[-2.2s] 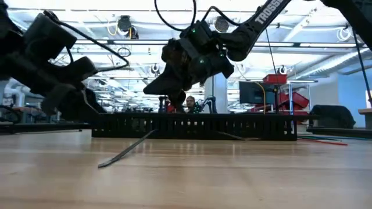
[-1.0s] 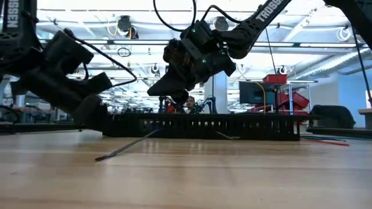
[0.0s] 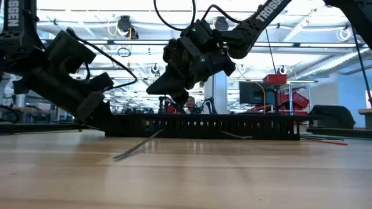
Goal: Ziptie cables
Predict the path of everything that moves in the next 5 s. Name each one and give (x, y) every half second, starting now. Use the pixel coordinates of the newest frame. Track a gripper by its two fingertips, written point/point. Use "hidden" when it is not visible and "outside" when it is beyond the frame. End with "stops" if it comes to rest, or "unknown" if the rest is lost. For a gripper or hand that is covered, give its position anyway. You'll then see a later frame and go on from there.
black slotted cable tray: (204, 127) (212, 127) (220, 127) stops
black zip tie: (140, 145) (171, 147) (202, 149) (214, 150) (213, 150) (211, 149) (209, 149) (211, 149) (217, 145) (219, 143) (221, 143)
black zip tie: (235, 136) (260, 136) (284, 136) (296, 135) (296, 135) (296, 135) (294, 135) (293, 135) (293, 133) stops
bundle of coloured wires: (234, 134) (242, 134) (251, 134) stops
left gripper: (124, 134)/(126, 130) (128, 135)/(129, 130) (132, 135)/(133, 131) (130, 138)/(135, 130) (129, 134)/(136, 127) (129, 130)/(137, 125) (138, 135)/(140, 130) (141, 134)/(144, 129) stops
right gripper: (146, 92)/(177, 107) (147, 92)/(177, 107) (149, 92)/(178, 106) (148, 90)/(177, 105) (149, 90)/(177, 103) (153, 91)/(178, 100) (157, 92)/(175, 101) (158, 107)/(168, 111) (156, 110)/(162, 112) (153, 98)/(160, 100) (164, 114)/(169, 116)

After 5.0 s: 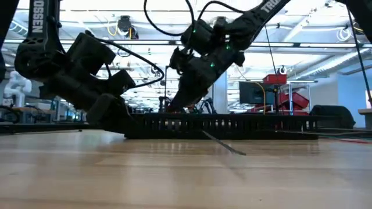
black slotted cable tray: (222, 127) (221, 126) (219, 126) (216, 126) stops
black zip tie: (221, 143) (221, 145) (221, 138) (229, 141) (230, 145) (228, 146) (218, 145) (203, 144) (192, 143) (187, 142) (192, 142)
black zip tie: (294, 132) (289, 132) (288, 129) (288, 131) (287, 132) (284, 134) (279, 134) (272, 135) (266, 135) stops
bundle of coloured wires: (253, 134) (250, 134) (246, 133) (242, 133) stops
left gripper: (144, 135)/(145, 130) (144, 135)/(145, 130) (141, 135)/(145, 130) (141, 135)/(144, 130) (141, 131)/(144, 127) (138, 131)/(142, 126) (129, 134)/(135, 127) (119, 134)/(126, 126) (124, 117)/(127, 115) (131, 124)/(137, 121) (136, 133)/(140, 128)
right gripper: (164, 114)/(169, 116) (153, 114)/(158, 117) (152, 114)/(157, 117) (145, 113)/(149, 115) (142, 112)/(146, 114) (142, 105)/(146, 107) (142, 92)/(146, 93) (144, 79)/(148, 81) (158, 93)/(161, 97) stops

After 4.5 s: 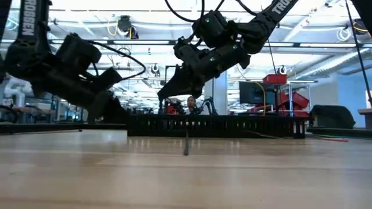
black slotted cable tray: (217, 126) (215, 126) (212, 126) (210, 126) (209, 126) stops
black zip tie: (187, 142) (192, 142) (205, 141) (212, 140) (217, 140) (218, 139) (218, 138) (218, 138) (219, 136) stops
black zip tie: (263, 135) (266, 135) (273, 133) (273, 132) (271, 131) (271, 131) (270, 131) stops
bundle of coloured wires: (243, 133) (241, 133) (236, 132) (233, 132) (230, 132) (229, 132) (228, 132) stops
left gripper: (131, 124)/(137, 121) (136, 133)/(140, 128) (140, 134)/(142, 130) (143, 134)/(145, 130) (146, 134)/(147, 131) stops
right gripper: (157, 94)/(160, 99) (157, 95)/(160, 99) (159, 99)/(162, 103) (154, 105)/(157, 108) (147, 111)/(151, 114) (146, 113)/(150, 116) (147, 114)/(151, 116) (145, 113)/(149, 115) (141, 107)/(145, 109) (140, 92)/(142, 94) (143, 114)/(146, 116)

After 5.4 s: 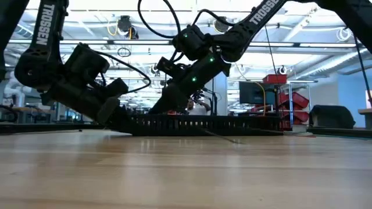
left gripper: (146, 134)/(148, 131) (144, 134)/(145, 130) (143, 135)/(145, 131) (143, 135)/(145, 131) (143, 135)/(144, 131) (142, 135)/(144, 131) (142, 135)/(144, 131) (142, 135)/(144, 131) (141, 134)/(144, 131) (141, 134)/(144, 131) (136, 133)/(143, 126)
right gripper: (146, 114)/(149, 116) (158, 78)/(161, 80) (156, 109)/(159, 111) (150, 110)/(153, 112) (145, 110)/(148, 111) (142, 108)/(145, 110) (136, 110)/(138, 111) (131, 113)/(134, 115) (135, 111)/(138, 113) (135, 90)/(138, 93) (144, 55)/(147, 61)

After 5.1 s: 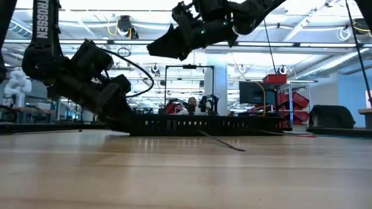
black zip tie: (219, 140) (224, 141) (230, 142) stops
left gripper: (135, 133)/(142, 125) (123, 89)/(127, 78) (110, 45)/(112, 30) (94, 42)/(95, 25) (98, 56)/(100, 40) (103, 68)/(104, 50) stops
right gripper: (146, 47)/(149, 55) (189, 37)/(190, 36) (232, 26)/(231, 17) (262, 39)/(262, 27) (271, 54)/(273, 43) (274, 60)/(275, 49) (273, 56)/(278, 44) (274, 62)/(280, 50) (275, 71)/(281, 60) stops

